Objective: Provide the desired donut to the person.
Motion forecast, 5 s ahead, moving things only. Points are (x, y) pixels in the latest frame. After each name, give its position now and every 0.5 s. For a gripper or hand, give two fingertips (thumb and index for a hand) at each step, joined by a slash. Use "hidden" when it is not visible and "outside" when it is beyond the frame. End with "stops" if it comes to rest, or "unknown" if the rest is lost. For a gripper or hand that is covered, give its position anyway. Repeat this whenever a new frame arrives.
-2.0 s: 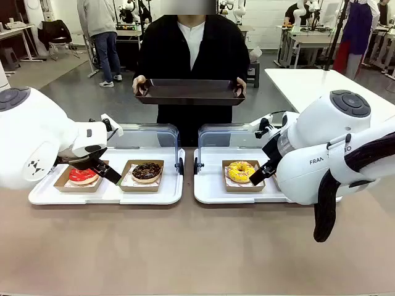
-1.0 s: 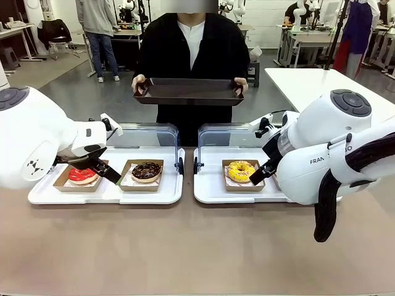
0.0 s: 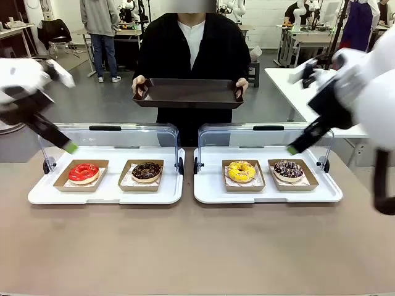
dark brown serving tray: (188, 94) (188, 94) (188, 93) (188, 93) (188, 93) (188, 93) (187, 93) (188, 91) (190, 90) (190, 87) (189, 83)
hand on the left: (143, 81)/(135, 94) (143, 81)/(134, 94) (143, 81)/(134, 93) (143, 81)/(134, 93) (143, 81)/(134, 94) (143, 81)/(135, 94) (143, 81)/(134, 93) (131, 75)/(123, 89) (109, 68)/(104, 83) (101, 79)/(94, 94) (93, 90)/(85, 106)
robot's left gripper: (81, 154)/(63, 139) (40, 118)/(24, 104) (44, 130)/(29, 115) (5, 75)/(14, 71) outside outside outside outside stops
robot's right gripper: (303, 135)/(283, 153) (354, 116)/(331, 135) (348, 118)/(326, 137) outside outside outside outside outside outside outside outside

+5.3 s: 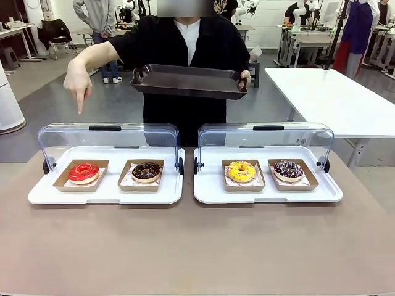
dark brown serving tray: (189, 81) (185, 85) (183, 88) (186, 90) (189, 91) (191, 91) stops
hand on the left: (88, 97)/(80, 113) (85, 99)/(78, 116) (84, 100)/(77, 117) (87, 99)/(80, 117) (90, 99)/(82, 116) (92, 100)/(85, 117) (94, 101)/(86, 117) stops
robot's left gripper: outside outside outside outside (20, 139)/(46, 119) (36, 181)/(58, 160) (41, 181)/(61, 160) (42, 193)/(62, 171) (50, 198)/(67, 177) (58, 192)/(73, 172) (57, 195)/(71, 176)

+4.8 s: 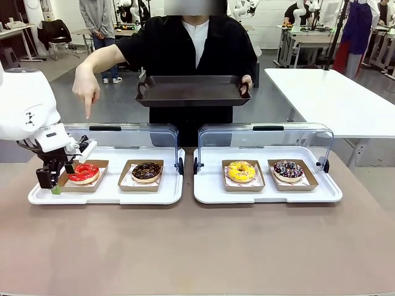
red glazed donut in cardboard box: (81, 175) (81, 175) (81, 175) (81, 175) (80, 176) (67, 168) (36, 148) (58, 103) (69, 96) (77, 98) (85, 101)
dark brown serving tray: (193, 91) (193, 90) (193, 90) (193, 90) (193, 90) (192, 91) (192, 91) (190, 93) (189, 100) (188, 108) (186, 116)
hand on the left: (95, 101)/(88, 118) (94, 102)/(87, 119) (94, 102)/(87, 119) (94, 102)/(87, 120) (93, 102)/(86, 120) (96, 98)/(87, 111) (103, 87)/(93, 90) (135, 83)/(127, 93) (138, 88)/(129, 98) (132, 95)/(124, 103) (127, 102)/(119, 109)
hand on the right: (243, 80)/(247, 91) (243, 81)/(247, 91) (243, 81)/(247, 91) (243, 81)/(247, 91) (243, 81)/(247, 91) (242, 81)/(247, 91) (241, 81)/(246, 91) (241, 84)/(246, 93) (243, 90)/(248, 99) (246, 98)/(251, 106) (249, 105)/(254, 113)
robot's left gripper: (57, 193)/(71, 174) (57, 196)/(70, 178) (62, 194)/(66, 188) (62, 194)/(66, 188) (64, 191)/(64, 190) (56, 181)/(56, 181) (2, 153)/(2, 152) (15, 99)/(15, 99) (62, 106)/(62, 106) (59, 103)/(59, 103) (59, 103)/(59, 103)

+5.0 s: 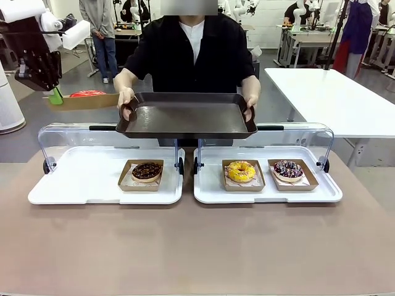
red glazed donut in cardboard box: (85, 101) (93, 88) (141, 83) (163, 90) (159, 102) (156, 109) (156, 112) (156, 112) (155, 111) stops
robot's left gripper: (59, 103)/(59, 103) (71, 90)/(71, 90) (124, 84)/(124, 84) (148, 89)/(148, 89) (144, 106)/(144, 106) (138, 117)/(144, 108) (137, 117)/(146, 105) (135, 116)/(146, 104) (126, 105)/(138, 93) (85, 104)/(103, 89) (73, 111)/(91, 93)

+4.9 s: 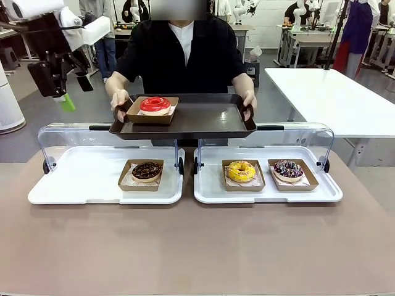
red glazed donut in cardboard box: (152, 110) (152, 109) (154, 99) (161, 86) (167, 87) (167, 89) (168, 90) (168, 92) (168, 92) (169, 92) (171, 93)
dark brown serving tray: (183, 117) (183, 115) (183, 105) (186, 92) (190, 92) (190, 95) (192, 96) (191, 97) (191, 98) (192, 98) (195, 98)
hand on the left: (121, 103)/(113, 110) (120, 102)/(113, 109) (123, 94)/(115, 102) (136, 79)/(128, 89) (145, 79)/(137, 89) (146, 81)/(138, 91) (147, 83)/(139, 93) (146, 84)/(138, 94) (146, 84)/(138, 94) (144, 85)/(139, 96) (128, 77)/(124, 84)
hand on the right: (244, 104)/(254, 112) (244, 102)/(254, 110) (242, 91)/(250, 101) (241, 80)/(246, 92) (238, 81)/(245, 95) (237, 83)/(244, 96) (238, 85)/(245, 98) (236, 85)/(245, 99) (233, 90)/(244, 100) (235, 90)/(245, 100) (237, 90)/(247, 100)
robot's left gripper: (70, 111)/(89, 92) (77, 110)/(95, 93) (77, 110)/(95, 92) (76, 110)/(94, 93) (76, 110)/(94, 92) (74, 104)/(90, 88) (25, 92)/(42, 86) outside outside stops

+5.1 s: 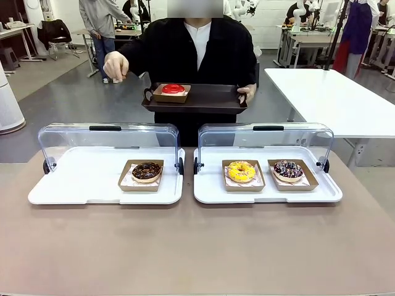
hand on the left: (124, 75)/(120, 81) (132, 83)/(129, 94) (140, 91)/(137, 107) (146, 97)/(143, 117) stops
robot's left gripper: outside outside outside outside outside outside outside (17, 98)/(44, 88) (77, 130)/(94, 117) (92, 161)/(107, 145) (91, 162)/(106, 146)

